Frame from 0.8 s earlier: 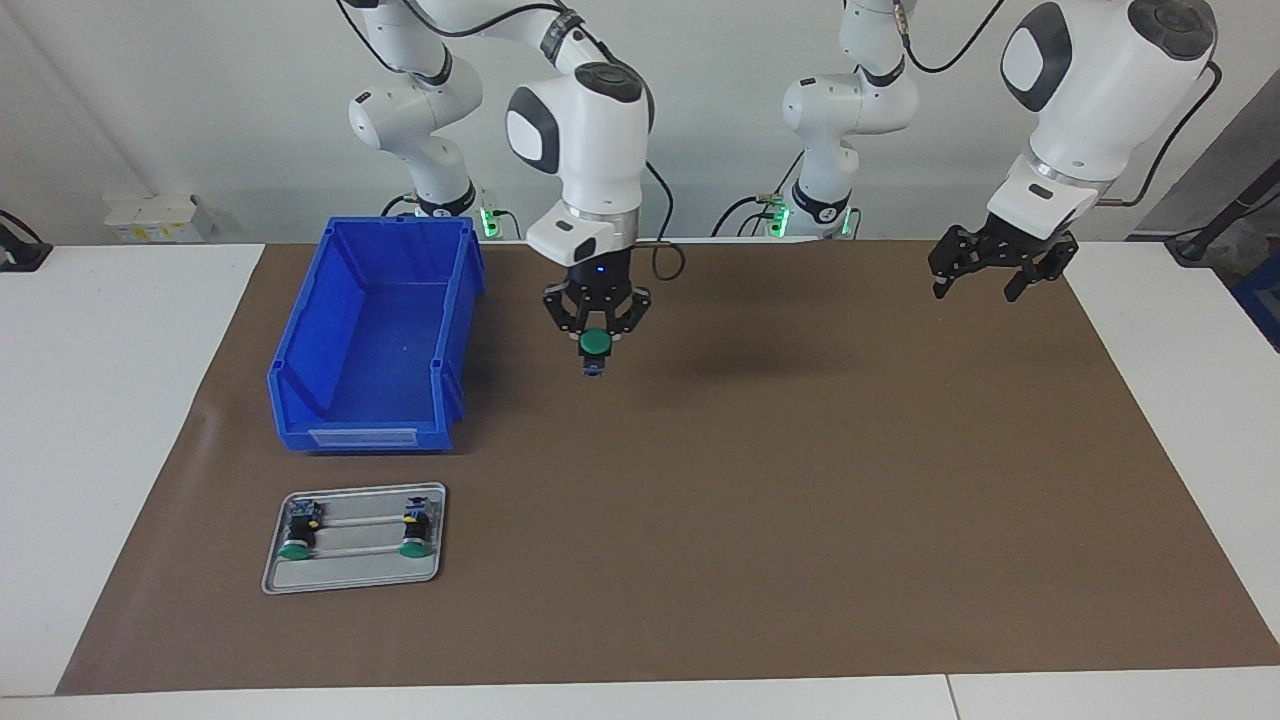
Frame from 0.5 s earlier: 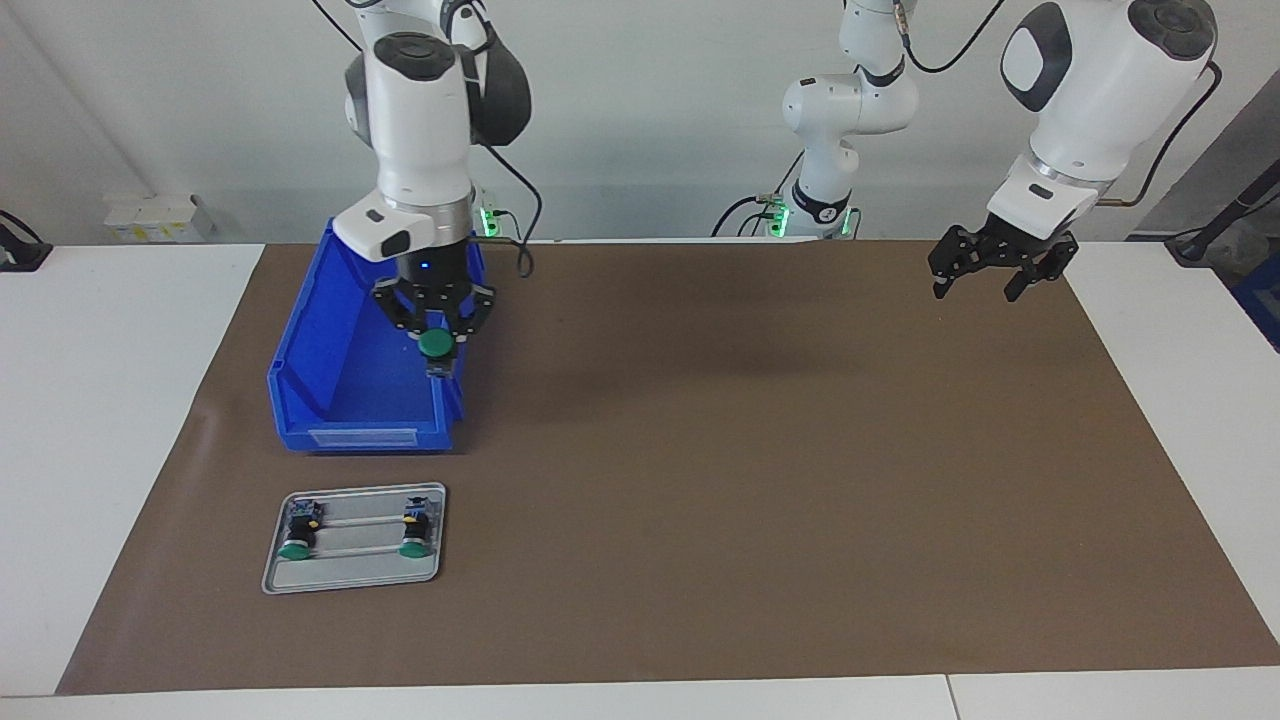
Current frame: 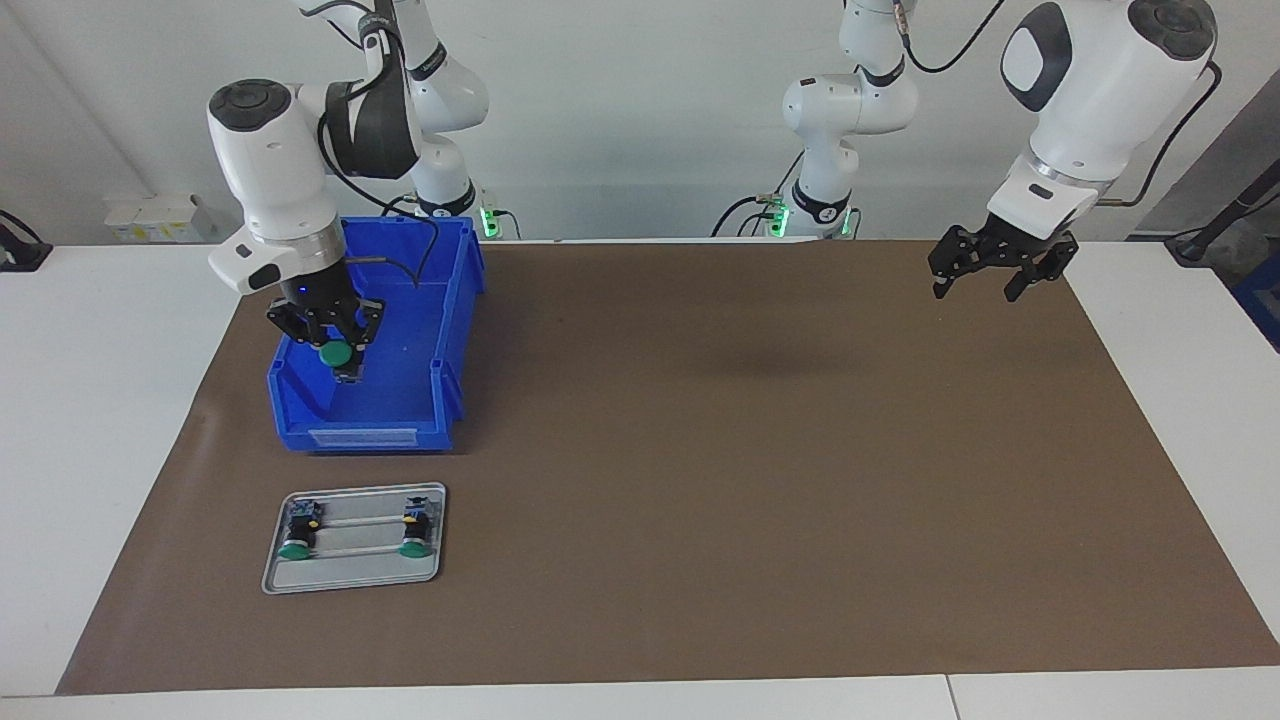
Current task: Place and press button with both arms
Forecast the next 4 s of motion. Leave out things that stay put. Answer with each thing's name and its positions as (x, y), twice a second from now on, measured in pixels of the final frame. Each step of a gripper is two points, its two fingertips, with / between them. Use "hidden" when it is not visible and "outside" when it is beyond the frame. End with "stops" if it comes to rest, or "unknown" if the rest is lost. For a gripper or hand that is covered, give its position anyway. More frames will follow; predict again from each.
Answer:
green push button: (340, 360) (363, 370) (367, 377) stops
robot's right gripper: (335, 360)/(358, 360) (360, 370)/(380, 370) (369, 378)/(388, 378) (346, 374)/(401, 374) (305, 330)/(367, 334) (251, 259)/(323, 265) (250, 276)/(324, 280) (241, 253)/(317, 256) (240, 261)/(317, 264)

